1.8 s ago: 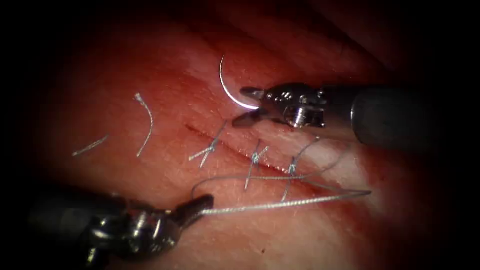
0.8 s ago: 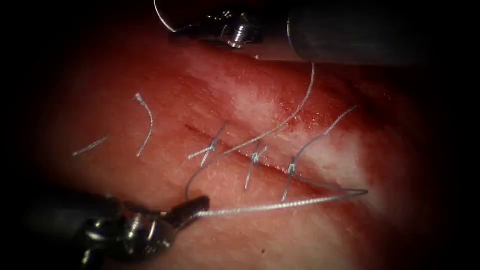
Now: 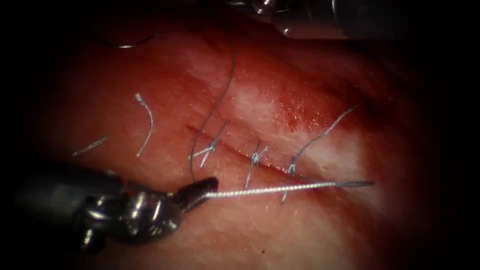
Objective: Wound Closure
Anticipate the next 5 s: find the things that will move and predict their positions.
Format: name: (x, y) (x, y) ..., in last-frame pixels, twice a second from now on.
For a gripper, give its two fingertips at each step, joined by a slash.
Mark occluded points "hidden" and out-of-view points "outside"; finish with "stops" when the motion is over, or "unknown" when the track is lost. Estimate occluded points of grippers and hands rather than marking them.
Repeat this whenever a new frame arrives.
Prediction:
curved suture needle: (131, 43) (127, 49) (134, 52) (133, 52) (133, 52) (133, 51) (133, 51) (133, 51) (133, 51) (133, 51) hidden
long braided suture thread: (259, 143) (263, 116) (289, 107) (282, 110) (273, 111) (267, 109) (267, 108) (267, 107) (264, 106) (263, 103) (272, 92)
short frayed suture tail: (325, 133) (325, 133) (325, 133) (325, 133) (325, 133) (325, 133) (324, 131) (323, 128) (313, 125) (305, 124) (309, 132)
left gripper: (216, 180)/(215, 188) (243, 129)/(242, 136) (253, 99)/(251, 106) (264, 118)/(262, 125) (273, 135)/(272, 142) (278, 139)/(277, 147) (281, 136)/(280, 144) (283, 134)/(283, 143) (279, 135)/(279, 143) (275, 127)/(275, 135) (273, 89)/(271, 96)
right gripper: (227, 2)/(225, 9) (308, 95)/(307, 100) (299, 128)/(299, 134) (304, 101)/(297, 122) (307, 89)/(294, 113) (308, 106)/(297, 117) (319, 121)/(316, 125) (335, 127)/(332, 130) (314, 115)/(312, 118) (299, 108)/(296, 112) (303, 122)/(299, 126)

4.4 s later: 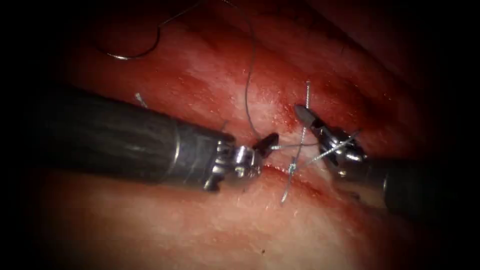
curved suture needle: (133, 51) hidden (140, 54) (148, 57) (155, 55) (158, 52) (163, 49) (164, 49) stops
long braided suture thread: (262, 105) (270, 95) (279, 79) (287, 71) (287, 75) (283, 88) (280, 97) (280, 103) (281, 109) (317, 116) (315, 127)
short frayed suture tail: (305, 122) (308, 131) (313, 140) (305, 156) (289, 180) (283, 199) (279, 216) (282, 220) (284, 224) (292, 224) (299, 227)
left gripper: (276, 135)/(275, 143) (273, 97)/(272, 104) (269, 55)/(269, 62) (273, 16)/(271, 24) outside outside outside outside outside outside outside
right gripper: (298, 105)/(295, 109) (302, 119)/(299, 123) (306, 135)/(302, 139) (296, 158)/(293, 163) (285, 187)/(281, 191) (275, 205)/(272, 210) (268, 224)/(265, 228) (270, 232)/(267, 237) (273, 241)/(269, 247) (287, 224)/(263, 265) (353, 223)/(337, 265)

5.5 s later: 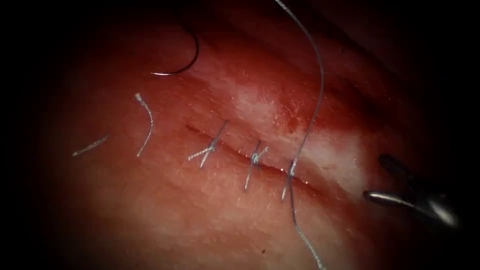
curved suture needle: (185, 56) (191, 56) (193, 59) (195, 62) (197, 63) (199, 64) (200, 65) (201, 66) (205, 70) (227, 77) (232, 77)
long braided suture thread: (309, 131) (297, 131) (296, 131) (296, 131) (297, 131) (324, 114) (369, 86) (378, 76) (336, 81) (342, 71) (337, 85)
left gripper: outside outside outside outside outside outside outside outside (249, 10)/(247, 17) (292, 42)/(290, 48) (274, 2)/(286, 56)
right gripper: (380, 157)/(365, 195) (319, 130)/(301, 161) (299, 124)/(280, 154) (285, 121)/(267, 151) (275, 120)/(258, 151) (266, 125)/(253, 148) (257, 134)/(252, 145) (282, 132)/(280, 138) (373, 138)/(372, 143) outside outside

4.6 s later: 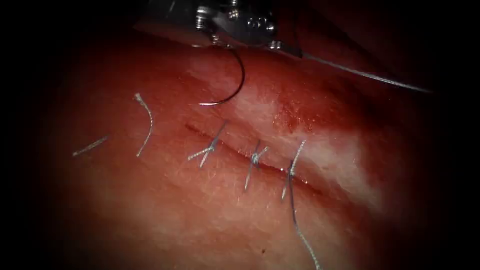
curved suture needle: (233, 79) (236, 84) (255, 119) (256, 121) stops
long braided suture thread: (345, 67) (319, 92) (225, 127) (239, 151) (254, 175) (265, 189) (270, 188) (274, 187) (274, 187) (274, 184) (266, 167)
short frayed suture tail: (298, 227) (298, 227) (298, 227) (298, 227) (298, 227) (298, 227) (298, 227) (298, 227) (298, 227) (311, 220) (310, 191)
left gripper: (302, 50)/(301, 56) (256, 7)/(270, 66) (168, 32)/(191, 116) (176, 74)/(194, 157) (184, 115)/(196, 199) (213, 155)/(221, 232) (275, 192)/(277, 253) (326, 224)/(323, 268) (332, 235)/(325, 260) (337, 232)/(335, 238) (333, 187)/(331, 194)
right gripper: outside outside outside outside outside (408, 160)/(405, 165) (404, 162)/(402, 167) (402, 164)/(399, 168) (400, 164)/(398, 169) (391, 175)/(389, 180) (330, 166)/(319, 213)

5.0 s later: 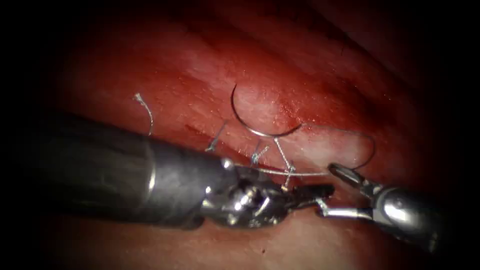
long braided suture thread: (266, 167) (263, 167) (255, 163) (247, 159) (247, 157) (247, 157) (243, 158) (235, 159) stops
short frayed suture tail: (310, 191) (306, 194) (303, 195) (300, 197) (299, 196) (299, 196) (273, 190) (203, 133) (148, 59) (144, 62) (142, 65)
left gripper: (333, 187)/(331, 194) (327, 191)/(325, 197) (325, 194)/(323, 201) (323, 197)/(320, 204) (322, 196)/(320, 203) (322, 198)/(320, 206) (297, 196)/(295, 204) (225, 140)/(223, 149) (166, 63)/(165, 73) (157, 58)/(158, 76) (130, 57)/(133, 91)
right gripper: (330, 166)/(319, 213) (287, 155)/(277, 197) (270, 151)/(265, 193) (253, 148)/(253, 188) (256, 146)/(251, 185) (249, 156)/(247, 171) (263, 154)/(257, 175) (301, 143)/(286, 189) (328, 151)/(312, 200) (335, 156)/(320, 205) (335, 156)/(320, 205)

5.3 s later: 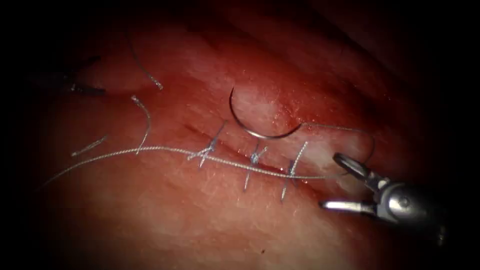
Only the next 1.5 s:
left gripper: (99, 58)/(104, 93) (124, 81)/(130, 123) (149, 105)/(155, 153) (174, 128)/(180, 183)
right gripper: (335, 156)/(320, 205) (337, 148)/(324, 197) (339, 139)/(327, 190) (341, 130)/(330, 182)

